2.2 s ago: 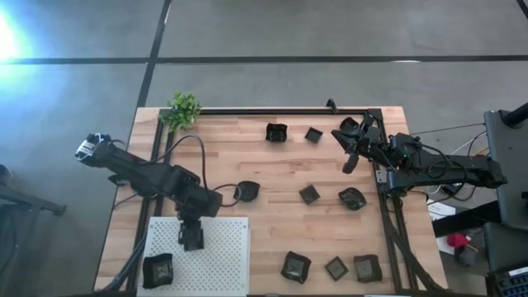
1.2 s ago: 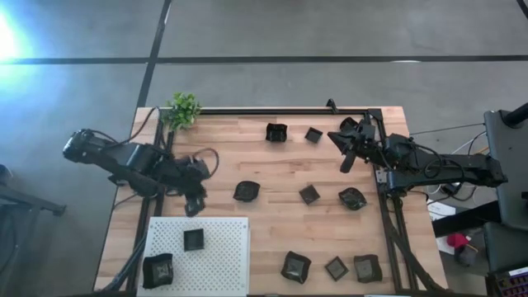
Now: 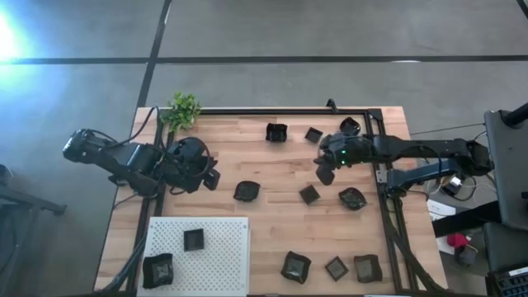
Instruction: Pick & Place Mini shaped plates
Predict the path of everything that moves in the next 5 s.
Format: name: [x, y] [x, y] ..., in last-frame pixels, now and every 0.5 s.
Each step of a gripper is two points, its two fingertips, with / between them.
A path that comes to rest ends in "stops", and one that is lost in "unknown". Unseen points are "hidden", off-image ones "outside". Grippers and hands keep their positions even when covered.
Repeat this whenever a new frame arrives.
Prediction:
black leaf-shaped mini plate: [352, 199] [352, 199] [352, 199] [352, 199] [352, 199] [348, 196] [333, 189] [318, 171] [306, 144] [297, 133] [295, 132]
robot's left gripper: [214, 158]/[217, 160] [214, 156]/[217, 159] [215, 156]/[218, 159] [216, 156]/[219, 159] [216, 156]/[219, 159] [216, 156]/[219, 159] [216, 156]/[219, 159] [222, 157]/[224, 161] [248, 156]/[250, 160] [265, 148]/[268, 152] [275, 136]/[278, 138]
robot's right gripper: [315, 163]/[315, 163] [334, 176]/[334, 176] [342, 183]/[342, 183] [352, 188]/[357, 186] [352, 191]/[358, 188] [350, 197]/[355, 195] [342, 190]/[342, 189] [323, 165]/[323, 165] [316, 137]/[316, 137] [303, 128]/[303, 128] [303, 126]/[303, 126]

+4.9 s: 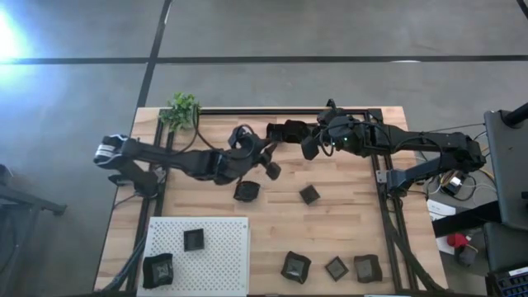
black leaf-shaped mini plate: [295, 132] [295, 132] [294, 130] [293, 130] [289, 130] [281, 130] [244, 164] [226, 227] [222, 258] [221, 266] [220, 269]
robot's left gripper: [274, 138]/[278, 141] [278, 132]/[281, 135] [280, 128]/[283, 131] [281, 129]/[281, 129] [282, 129]/[282, 129] [270, 125]/[270, 125] [236, 157]/[236, 157] [224, 216]/[224, 216] [220, 248]/[220, 248] [221, 257]/[221, 257] [221, 256]/[221, 256]
robot's right gripper: [303, 126]/[303, 126] [303, 126]/[303, 126] [301, 124]/[301, 124] [301, 124]/[301, 124] [298, 129]/[301, 126] [302, 131]/[307, 124] [310, 135]/[313, 127] stops

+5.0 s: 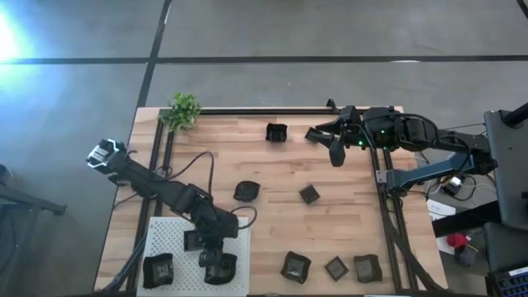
black leaf-shaped mini plate: [247, 191] [247, 191] [247, 191] [247, 191] [247, 191] [247, 191] [247, 191] [246, 191] [245, 191] [247, 189] [244, 181]
robot's left gripper: [221, 256]/[221, 256] [217, 254]/[217, 258] [220, 239]/[220, 242] [235, 192]/[236, 196] [237, 183]/[238, 186] [237, 182]/[239, 184] [235, 181]/[237, 183] [237, 180]/[239, 182] [239, 183]/[241, 185] [241, 182]/[241, 182] [238, 171]/[238, 171]

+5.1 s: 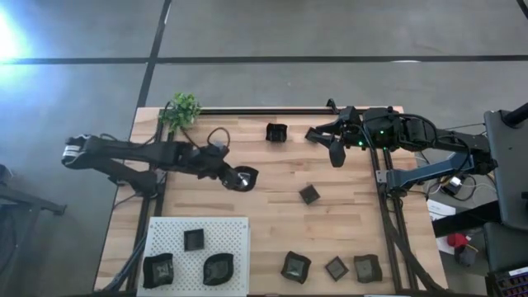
black leaf-shaped mini plate: [243, 179] [231, 217] [219, 256] [219, 261] [219, 266] stops
robot's left gripper: [236, 171]/[236, 171] [225, 203]/[225, 203] [212, 250]/[212, 250] [215, 260]/[215, 260] [212, 262]/[212, 262] [213, 261]/[213, 261] [212, 260]/[214, 261] [209, 261]/[212, 262] [208, 259]/[210, 261] [213, 249]/[215, 251] [220, 215]/[222, 217]

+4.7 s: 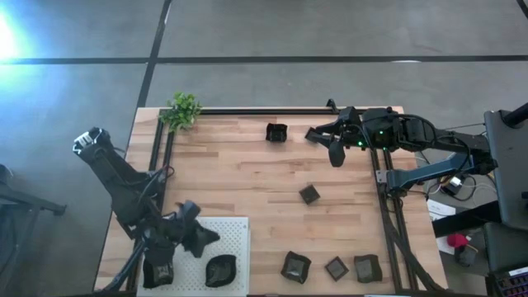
black square mini plate: [309, 195] [309, 195] [309, 195] [309, 195] [309, 195] [309, 195] [309, 195] [309, 195] [310, 195] [310, 193] [305, 182]
robot's left gripper: [218, 235]/[220, 237] [222, 205]/[224, 207] [226, 184]/[228, 186] [226, 153]/[229, 155] stops
robot's right gripper: [312, 137]/[315, 130] [312, 137]/[315, 130] [312, 137]/[315, 130] [311, 139]/[315, 132] [313, 150]/[318, 146] [320, 167]/[325, 164] [316, 182]/[321, 179] [312, 188]/[316, 186] [311, 191]/[315, 189] [313, 189]/[313, 189] [310, 175]/[310, 175]

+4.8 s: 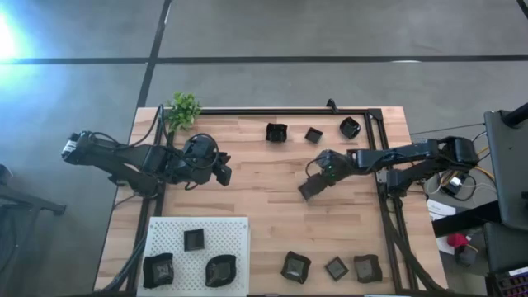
black square mini plate: [309, 191] [299, 169] [289, 152] [277, 152] stops
robot's left gripper: [227, 153]/[230, 156] [241, 153]/[244, 157] [257, 155]/[259, 159] [266, 151]/[268, 155] [266, 149]/[269, 152] [266, 146]/[268, 150] [266, 148]/[269, 151] [266, 148]/[268, 151] [268, 151]/[268, 151] stops
robot's right gripper: [311, 185]/[311, 185] [304, 160]/[304, 160] [293, 146]/[293, 146] [281, 146]/[281, 146] [279, 145]/[279, 145] [280, 146]/[280, 146] [279, 149]/[279, 149] [279, 148]/[279, 148] [279, 147]/[279, 147] [279, 147]/[279, 147] [277, 151]/[279, 147]

